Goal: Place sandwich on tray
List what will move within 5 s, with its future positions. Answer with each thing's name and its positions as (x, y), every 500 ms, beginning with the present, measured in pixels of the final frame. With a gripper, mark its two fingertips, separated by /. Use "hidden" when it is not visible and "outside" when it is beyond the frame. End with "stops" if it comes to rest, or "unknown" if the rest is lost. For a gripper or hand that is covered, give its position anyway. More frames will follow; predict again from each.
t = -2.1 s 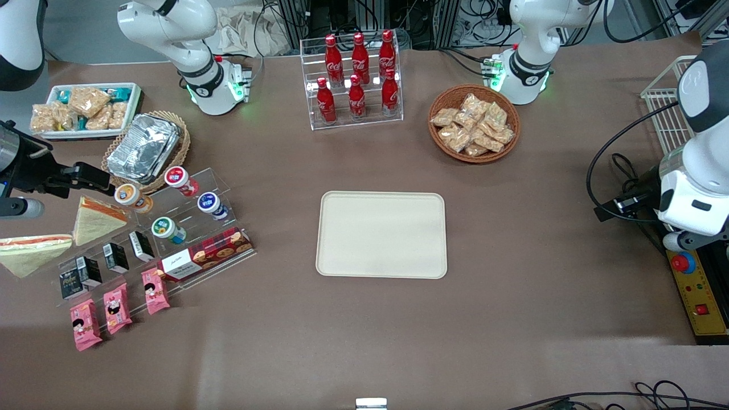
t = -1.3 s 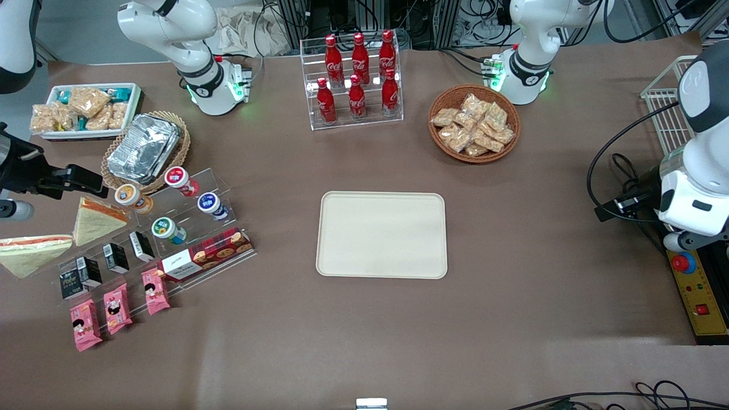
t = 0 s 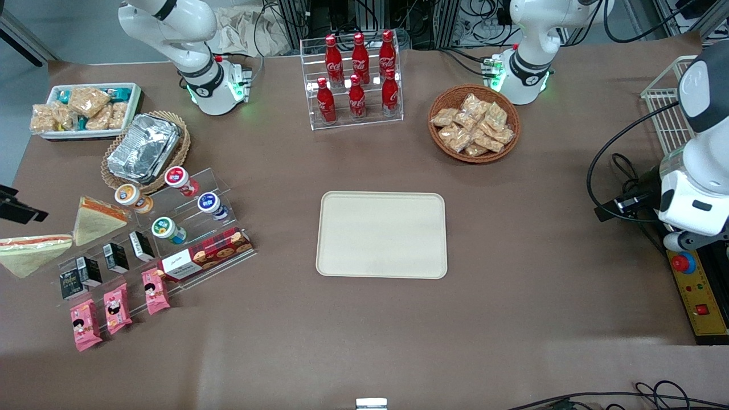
wrapped triangular sandwich: (30, 252) (30, 252) (30, 252) (30, 252) (30, 252) (30, 251) (29, 251) (21, 255) (19, 268) (53, 264) (128, 258)
gripper: (17, 196)/(45, 217) outside/(12, 234) outside/(5, 244) (1, 220)/(10, 250) (8, 227)/(16, 257) (11, 232)/(18, 261) (18, 241)/(23, 255) (6, 249)/(9, 256) outside/(4, 275) (31, 262)/(37, 268) (109, 258)/(119, 260)

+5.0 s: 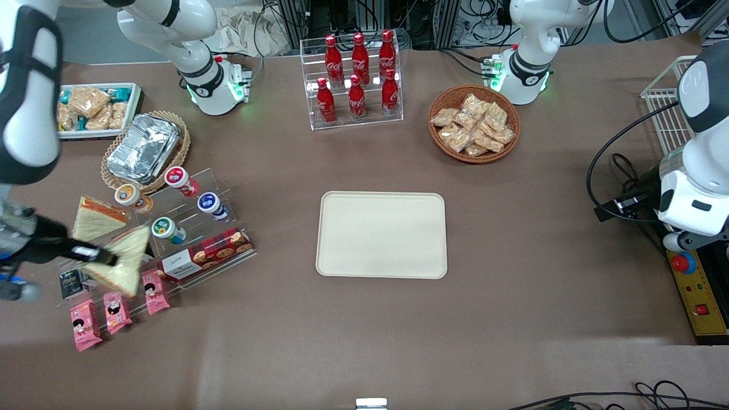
wrapped triangular sandwich: (122, 260) (244, 229) (318, 226) (362, 233) (369, 243) (372, 248) (371, 252) stops
gripper: (104, 259)/(113, 262) (228, 222)/(240, 219) (316, 208)/(326, 201) (348, 229)/(355, 221) (366, 244)/(370, 236) (373, 248)/(376, 240) (377, 254)/(378, 246) (375, 256)/(378, 243) (369, 250)/(380, 224) (323, 242)/(345, 215) (256, 240)/(288, 215)

